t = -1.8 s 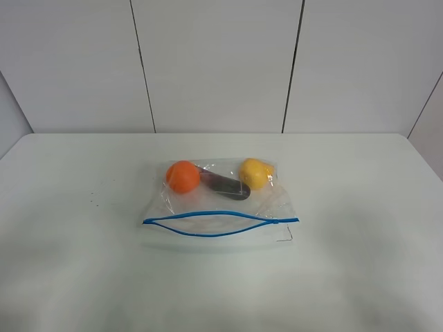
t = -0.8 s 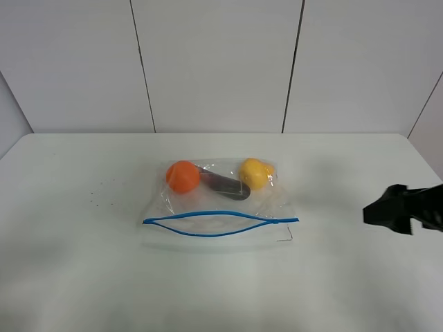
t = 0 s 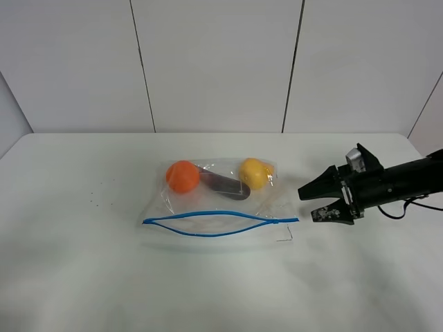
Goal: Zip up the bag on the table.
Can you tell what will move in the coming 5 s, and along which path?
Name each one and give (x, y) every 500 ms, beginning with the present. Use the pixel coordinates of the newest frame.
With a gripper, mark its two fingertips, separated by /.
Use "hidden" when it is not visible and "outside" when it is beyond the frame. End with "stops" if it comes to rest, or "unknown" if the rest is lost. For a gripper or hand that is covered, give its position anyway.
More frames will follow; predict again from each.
right gripper: (299, 194)/(312, 216) (294, 192)/(304, 212) (287, 192)/(297, 212) (281, 191)/(292, 212) (276, 190)/(288, 212) (276, 190)/(287, 212) (270, 192)/(282, 212) (271, 197)/(280, 210) (272, 199)/(279, 208) (274, 202)/(278, 207) (276, 203)/(278, 207)

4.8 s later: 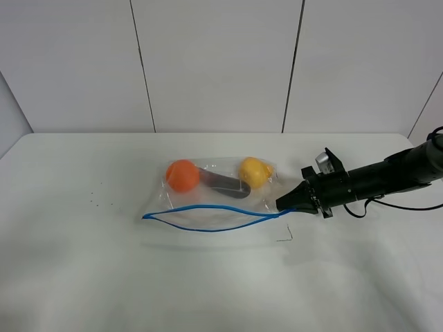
left gripper: outside outside outside outside outside (12, 120)/(57, 161) (84, 125)/(118, 182) (170, 141)/(190, 202) (228, 163)/(237, 210) (274, 180)/(274, 215) (275, 179)/(275, 212)
right gripper: (276, 203)/(278, 207) (276, 203)/(278, 207) (274, 202)/(277, 207) (275, 192)/(277, 197) stops

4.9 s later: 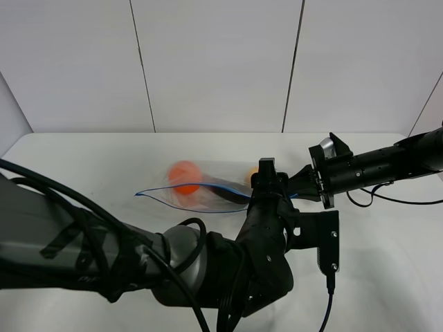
left gripper: (276, 178)/(276, 213) (273, 182)/(273, 209) (274, 192)/(274, 204) (275, 196)/(275, 203) (271, 196)/(271, 200) (272, 197)/(272, 201) (276, 200)/(276, 203) (276, 200)/(276, 202) (274, 198)/(274, 201) (272, 197)/(272, 200) (270, 197)/(270, 199)

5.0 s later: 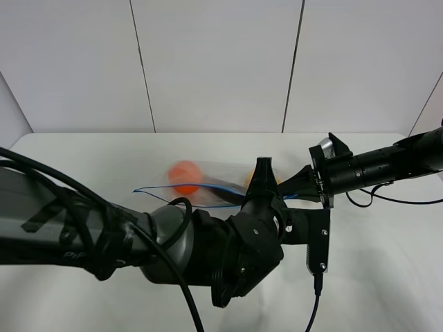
left gripper: (270, 196)/(270, 199) (235, 196)/(235, 199) (192, 197)/(192, 200) (182, 194)/(182, 197) (171, 191)/(171, 194) (161, 188)/(161, 191) (156, 186)/(156, 189) (152, 184)/(153, 190) (146, 175)/(151, 196) (141, 164)/(151, 199) (136, 155)/(155, 195)

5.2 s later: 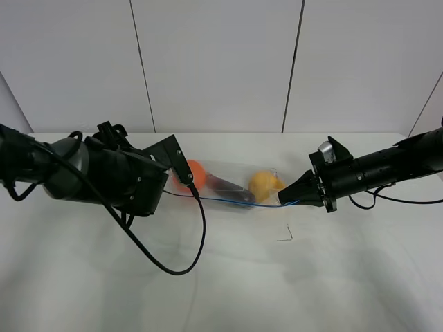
left gripper: (134, 153)/(156, 193) (112, 197)/(131, 182) (54, 187)/(61, 160) (36, 194)/(39, 165) (22, 194)/(21, 168) (5, 208)/(6, 192) (0, 232)/(10, 223) outside outside outside outside

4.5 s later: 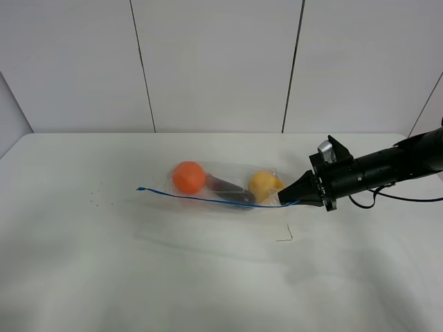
clear zip bag with blue zipper holding produce: (221, 187) (221, 187) (221, 187) (222, 192) (223, 193) (223, 198) stops
right gripper: (278, 196)/(280, 201) (278, 196)/(280, 201) (278, 196)/(280, 201) (272, 186)/(285, 207) (271, 181)/(287, 207) (296, 196)/(326, 209) (354, 208)/(400, 208) (359, 208)/(407, 202) outside outside outside

